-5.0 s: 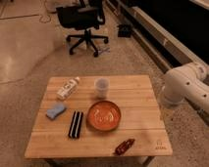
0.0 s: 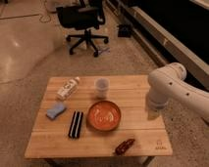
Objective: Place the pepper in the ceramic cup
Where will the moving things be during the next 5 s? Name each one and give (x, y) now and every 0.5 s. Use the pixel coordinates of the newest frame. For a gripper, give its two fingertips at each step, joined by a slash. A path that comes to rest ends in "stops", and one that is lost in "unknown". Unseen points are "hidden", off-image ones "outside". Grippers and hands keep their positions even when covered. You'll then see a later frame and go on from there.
robot's right gripper: (146, 120)/(142, 107) (150, 122)/(145, 109) (152, 125)/(147, 111) (150, 124)/(144, 110) (153, 127)/(146, 113) (151, 124)/(145, 111) (152, 126)/(145, 113) (151, 128)/(143, 115) (153, 133)/(145, 120) (152, 132)/(143, 119) (152, 133)/(142, 120)

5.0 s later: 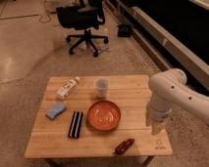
robot's right gripper: (152, 133)/(142, 120) (148, 140)/(139, 127) (144, 138)/(134, 125) (143, 140)/(133, 127) (138, 141)/(128, 129) (136, 142)/(126, 130) (139, 142)/(129, 130) (131, 139)/(121, 128) (135, 143)/(125, 132) (131, 144)/(122, 133) (128, 144)/(119, 134)

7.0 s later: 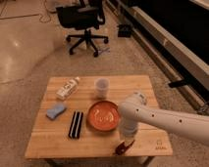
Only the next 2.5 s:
robot's right gripper: (125, 144)/(117, 134) (125, 143)/(116, 133) (124, 143)/(115, 134) (129, 145)/(112, 127) (130, 148)/(112, 130) (128, 150)/(114, 135)

